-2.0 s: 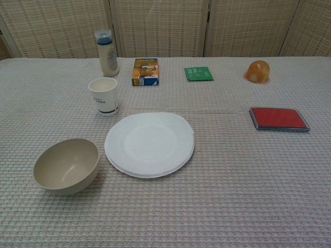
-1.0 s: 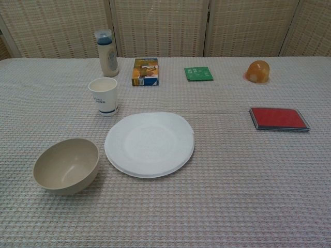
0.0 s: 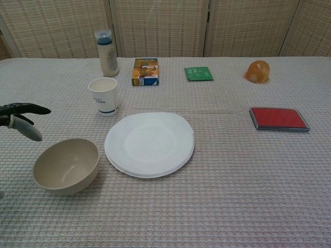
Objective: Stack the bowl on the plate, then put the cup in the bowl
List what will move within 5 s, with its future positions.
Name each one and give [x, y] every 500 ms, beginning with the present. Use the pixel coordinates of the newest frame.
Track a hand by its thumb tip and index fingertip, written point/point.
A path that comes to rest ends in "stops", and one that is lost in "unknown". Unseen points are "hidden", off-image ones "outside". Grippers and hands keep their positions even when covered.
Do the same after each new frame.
beige bowl: [67, 166] [67, 166] [67, 166] [67, 166] [67, 166] [68, 166] [68, 164] [63, 160] [66, 139] [86, 124] [113, 117]
left robot hand: [4, 194]/[41, 139] [12, 194]/[42, 149] [13, 191]/[39, 156] [25, 192]/[44, 162] [42, 192]/[54, 169] [50, 190]/[55, 176] [50, 188]/[47, 181] [45, 186]/[40, 179] [52, 165]/[45, 159] [71, 148]/[65, 142] [96, 138]/[92, 132]

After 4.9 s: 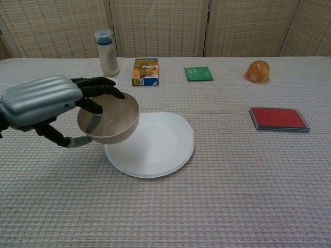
beige bowl: [109, 118] [129, 116] [145, 125] [147, 127] [145, 131] stops
left robot hand: [92, 139]/[88, 133] [113, 135]/[110, 130] [129, 145]/[126, 138] [131, 146]/[128, 139] [130, 149]/[129, 142] [124, 154]/[138, 134] [100, 134]/[121, 104] [62, 107]/[86, 73] [73, 100]/[99, 71] [86, 98]/[109, 74] [89, 99]/[113, 79]

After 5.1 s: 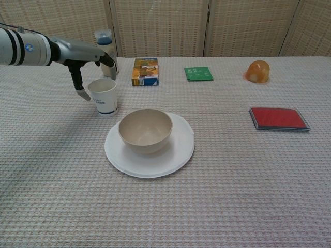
white paper cup: [104, 97] [103, 97] [104, 97] [100, 85] [107, 85] [118, 97] [138, 105] [148, 112] [143, 121] [145, 125] [145, 125]
left robot hand: [90, 100]/[114, 80] [92, 102]/[113, 82] [94, 102]/[112, 82] [89, 92]/[108, 68] [95, 93]/[114, 66] [107, 105]/[125, 77] [125, 113]/[143, 84] [137, 120]/[155, 91] [132, 129]/[151, 103] [134, 133]/[155, 106] [128, 132]/[157, 102]

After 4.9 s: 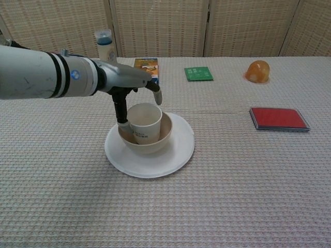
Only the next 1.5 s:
left robot hand: [132, 133]/[159, 104] [114, 126]/[148, 90] [37, 91]/[72, 42] outside

